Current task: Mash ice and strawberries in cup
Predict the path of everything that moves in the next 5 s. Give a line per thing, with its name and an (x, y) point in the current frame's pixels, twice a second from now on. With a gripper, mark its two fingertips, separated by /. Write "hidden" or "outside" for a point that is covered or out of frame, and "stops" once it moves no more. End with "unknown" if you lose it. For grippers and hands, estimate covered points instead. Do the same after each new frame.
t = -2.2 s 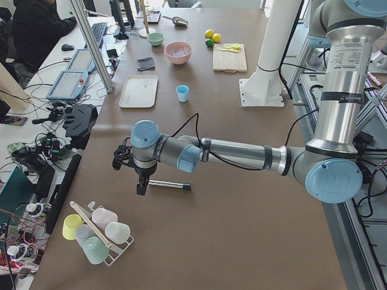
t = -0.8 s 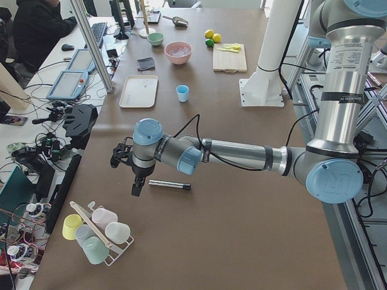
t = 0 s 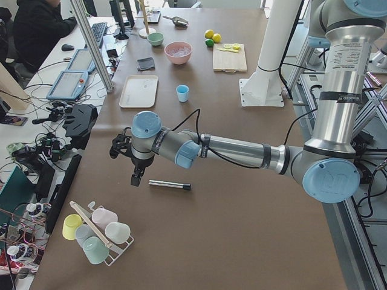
robot's left gripper: (137, 184)/(145, 165) (131, 171)/(140, 153) (128, 167)/(138, 150) (124, 165)/(133, 148) (119, 164)/(129, 147) stops
robot's right gripper: (175, 8)/(175, 3) (172, 16)/(173, 12) (172, 37)/(173, 32) (177, 50)/(178, 44) (178, 53)/(178, 46) (179, 54)/(179, 48) (180, 55)/(179, 49) stops

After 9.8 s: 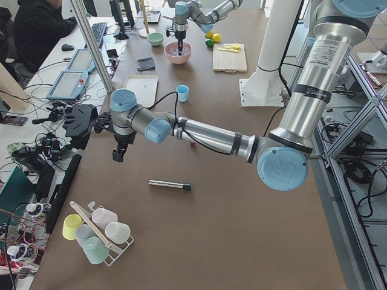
clear ice cube: (180, 54) (179, 59) (178, 63) (177, 70) (179, 82) (179, 86) hidden hidden hidden hidden hidden
robot's left gripper: (121, 160)/(131, 144) (121, 161)/(131, 145) (122, 160)/(131, 144) (122, 158)/(132, 142) (125, 157)/(134, 142) (126, 157)/(135, 142) (126, 156)/(136, 141) (127, 156)/(136, 141) (127, 152)/(137, 137) (128, 150)/(138, 136) (128, 148)/(138, 134)
robot's right gripper: (179, 55)/(179, 54) (177, 51)/(177, 49) (174, 51)/(174, 50) (177, 71)/(177, 69) (178, 85)/(178, 83) (177, 87)/(178, 85) (176, 87)/(177, 83) (163, 61)/(165, 55) (169, 47)/(168, 41) (175, 51)/(173, 44) (178, 56)/(175, 50)

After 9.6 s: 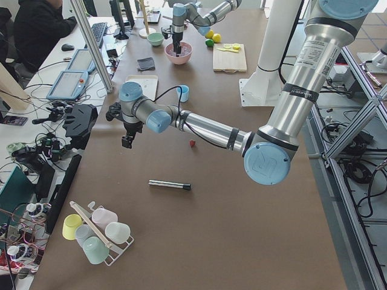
clear ice cube: (178, 55) (178, 55) (178, 55) (178, 55) (178, 55) (178, 55) (178, 55) (177, 55) (177, 55) (177, 64) (177, 73)
robot's right gripper: (177, 58)/(174, 52) (178, 59)/(175, 53) (178, 59)/(176, 53) (178, 59)/(176, 54) (178, 59)/(176, 55) (177, 58)/(176, 55) (177, 58)/(176, 56) (177, 58)/(176, 56) (176, 56)/(175, 54) (171, 55)/(170, 53) (174, 70)/(174, 68)

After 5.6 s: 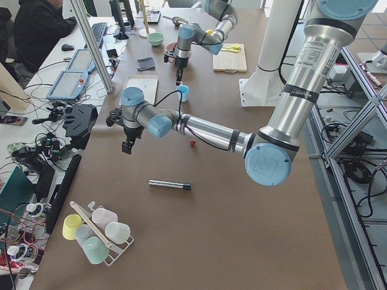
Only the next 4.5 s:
robot's left gripper: (129, 153)/(139, 139) (129, 152)/(138, 138) (128, 150)/(138, 136) (129, 150)/(138, 136) (131, 148)/(140, 135) stops
robot's right gripper: (176, 85)/(177, 83) (178, 88)/(178, 86) (177, 87)/(177, 82) (167, 60)/(168, 55) (169, 47)/(167, 41) (171, 48)/(169, 41) (176, 53)/(173, 46) (179, 56)/(175, 48) (180, 57)/(177, 50) (179, 55)/(178, 53)

